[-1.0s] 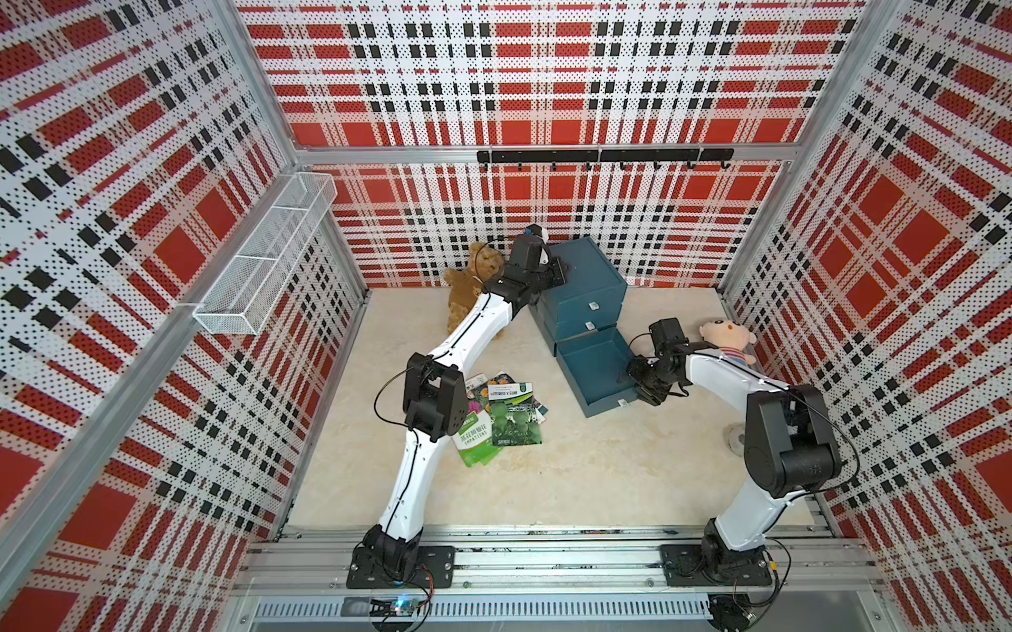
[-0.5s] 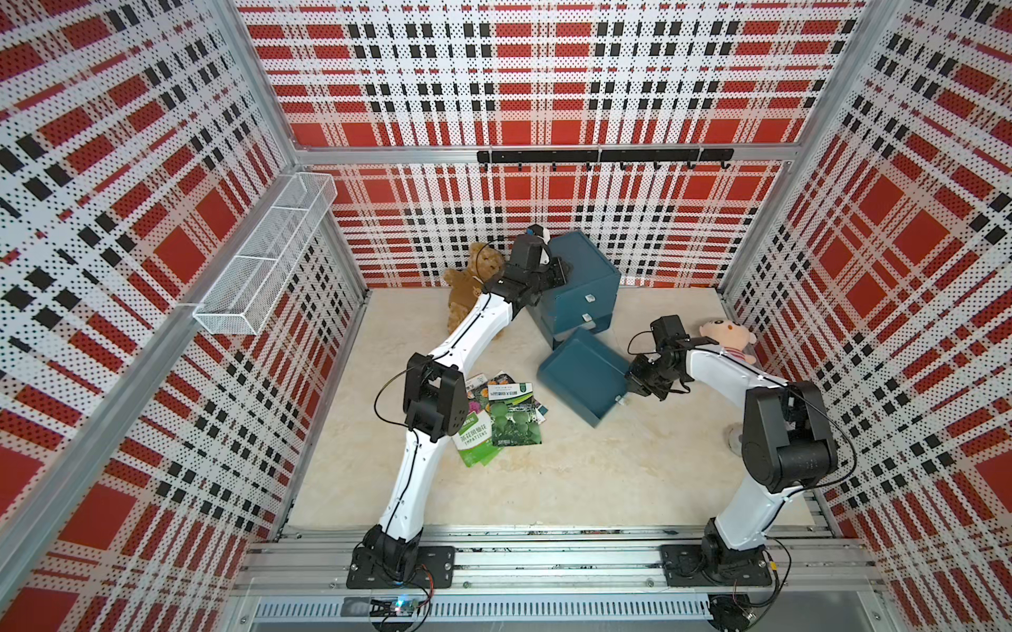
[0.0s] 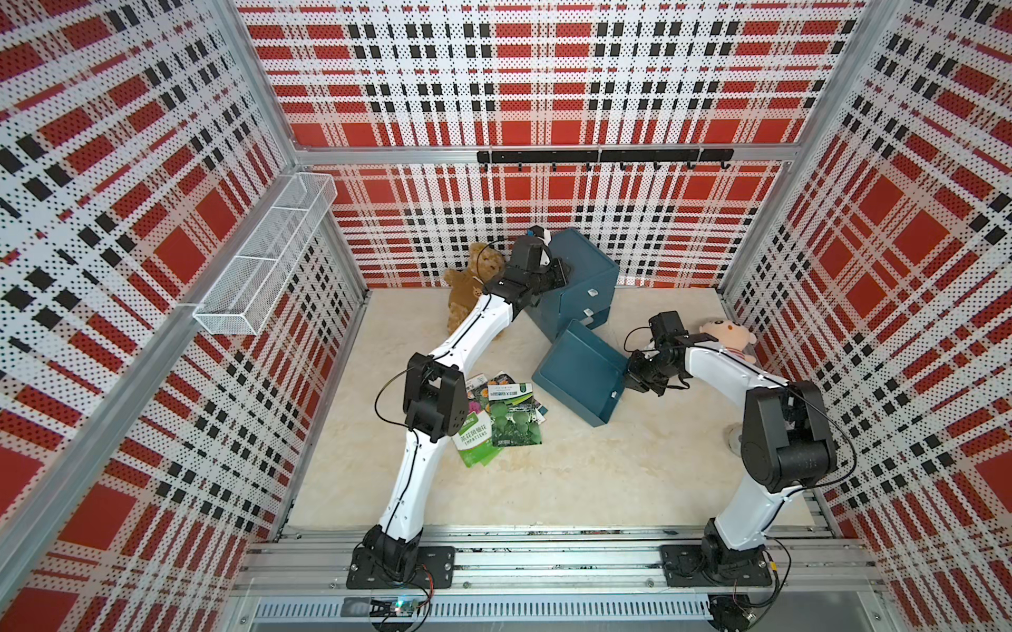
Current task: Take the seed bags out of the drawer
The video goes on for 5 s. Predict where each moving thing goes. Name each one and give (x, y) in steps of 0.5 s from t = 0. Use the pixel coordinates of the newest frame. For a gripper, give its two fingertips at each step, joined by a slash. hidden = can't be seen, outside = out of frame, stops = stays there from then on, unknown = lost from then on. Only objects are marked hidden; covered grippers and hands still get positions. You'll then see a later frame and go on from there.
teal drawer: (580, 374) (602, 364) (615, 355) (618, 356) (616, 355) (612, 352) (610, 351) (607, 349) (602, 346) (597, 340) (590, 332)
robot's right gripper: (624, 383)/(625, 384) (649, 368)/(650, 369) (661, 365)/(662, 365) (662, 365)/(663, 365) (659, 361)/(661, 362) (651, 362)/(652, 362) (648, 363)/(649, 364) (642, 361)/(643, 362) (640, 359)/(641, 360) (629, 352)/(630, 353) (608, 328)/(621, 346)

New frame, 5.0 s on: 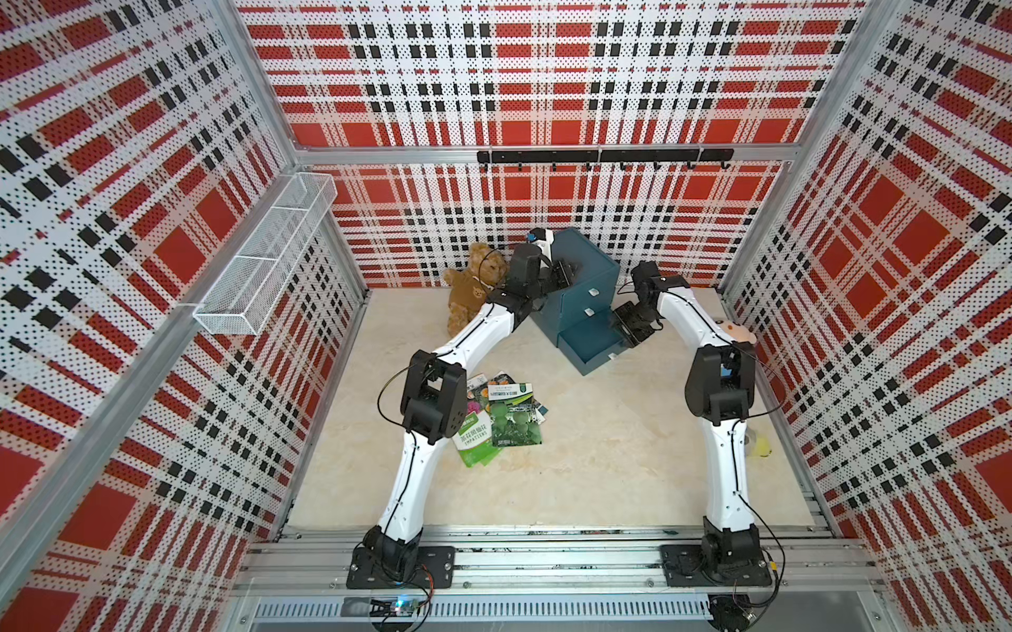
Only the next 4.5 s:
teal drawer: (590, 332) (590, 332) (590, 332) (575, 317) (566, 308) stops
robot's left gripper: (575, 267)/(582, 265) (571, 267)/(578, 264) (535, 268)/(542, 263) (500, 292)/(507, 287) (497, 301)/(504, 296) (454, 287)/(466, 282) (405, 323)/(420, 317) (384, 365)/(418, 354) (382, 363)/(424, 352) (382, 379)/(422, 367)
robot's right gripper: (609, 329)/(621, 345) (637, 346)/(644, 354) (625, 365)/(626, 366) (599, 334)/(599, 334) (583, 319)/(583, 320) (620, 320)/(633, 332) (715, 316)/(756, 339) (689, 370)/(731, 383) (671, 367)/(711, 373) (663, 365)/(703, 368)

